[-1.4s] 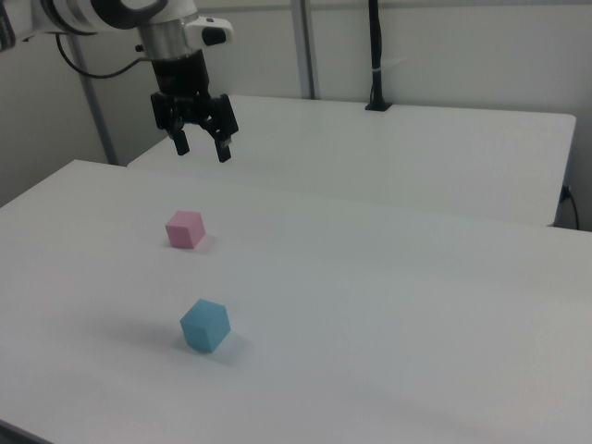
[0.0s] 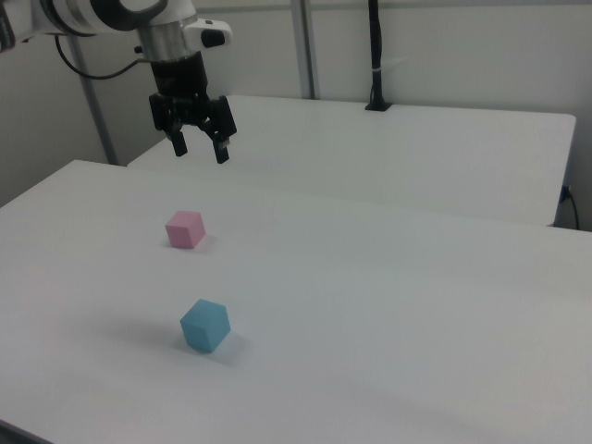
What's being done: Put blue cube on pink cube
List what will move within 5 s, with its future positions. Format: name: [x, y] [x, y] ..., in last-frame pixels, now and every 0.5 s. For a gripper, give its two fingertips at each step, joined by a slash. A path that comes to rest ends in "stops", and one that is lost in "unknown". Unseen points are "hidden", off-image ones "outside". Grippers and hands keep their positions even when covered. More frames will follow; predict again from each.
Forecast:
blue cube: [205, 326] [205, 326] [205, 326] [205, 326] [205, 326] [205, 326] [205, 326] [205, 326] [206, 326] [207, 315] [206, 247]
gripper: [221, 162]/[184, 156] [223, 164]/[185, 158] [226, 165]/[188, 159] [233, 167]/[194, 160] [214, 171]/[175, 166] [207, 218]/[168, 212] [208, 275]/[169, 270] [215, 314]/[176, 310] [223, 328]/[190, 326] [220, 325]/[195, 323] [222, 236]/[195, 234]

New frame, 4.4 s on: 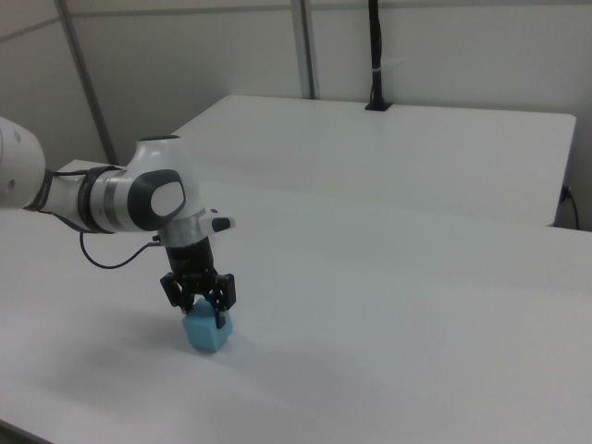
blue cube: [207, 326] [206, 258] [201, 213] [190, 203] [180, 193] [176, 201] [176, 206] stops
gripper: [220, 328]/[195, 327] [222, 244]/[195, 242] [208, 202]/[183, 202] [189, 184]/[168, 183] [187, 191]/[168, 189] [188, 202]/[170, 199] [184, 210]/[166, 207] [186, 208]/[157, 204] [172, 163]/[142, 157] [185, 165]/[151, 156] [198, 176]/[163, 167]

